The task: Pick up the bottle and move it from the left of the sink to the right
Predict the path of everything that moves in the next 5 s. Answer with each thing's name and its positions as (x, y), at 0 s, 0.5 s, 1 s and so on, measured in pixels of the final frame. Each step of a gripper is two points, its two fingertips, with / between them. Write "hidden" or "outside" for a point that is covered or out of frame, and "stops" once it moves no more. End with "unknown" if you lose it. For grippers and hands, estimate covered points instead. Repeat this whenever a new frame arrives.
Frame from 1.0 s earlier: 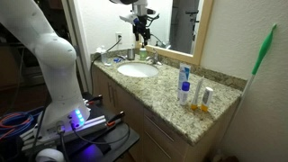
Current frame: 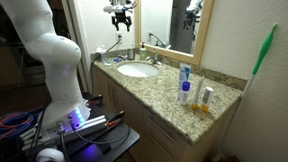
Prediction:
clear plastic bottle: (104, 55) (104, 55) (104, 55) (104, 55) (104, 55) (104, 55) (104, 55) (104, 55) (105, 52) (106, 38) (112, 37)
gripper: (128, 31)/(119, 30) (124, 32)/(114, 31) (109, 42)/(99, 40) (109, 45)/(99, 44) (109, 48)/(99, 47) (110, 48)/(101, 48) (109, 51)/(100, 50) (108, 51)/(101, 51) (107, 50)/(101, 50) (108, 34)/(102, 34) (115, 32)/(109, 31)

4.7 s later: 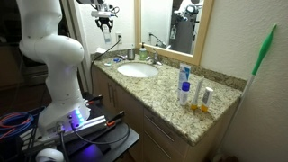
clear plastic bottle: (107, 34) (115, 39) (123, 44) (130, 48) (134, 50) (147, 57) (155, 62) (162, 68) (166, 74) (168, 79) (168, 82)
gripper: (110, 32)/(103, 32) (115, 31)/(109, 31) (121, 35)/(115, 34) (134, 41)/(129, 39) (137, 44)/(133, 41) (151, 52)/(149, 49) (155, 61)/(154, 57) (165, 63)/(166, 59) (168, 68)/(170, 64) (169, 73)/(172, 69) (169, 77)/(172, 74)

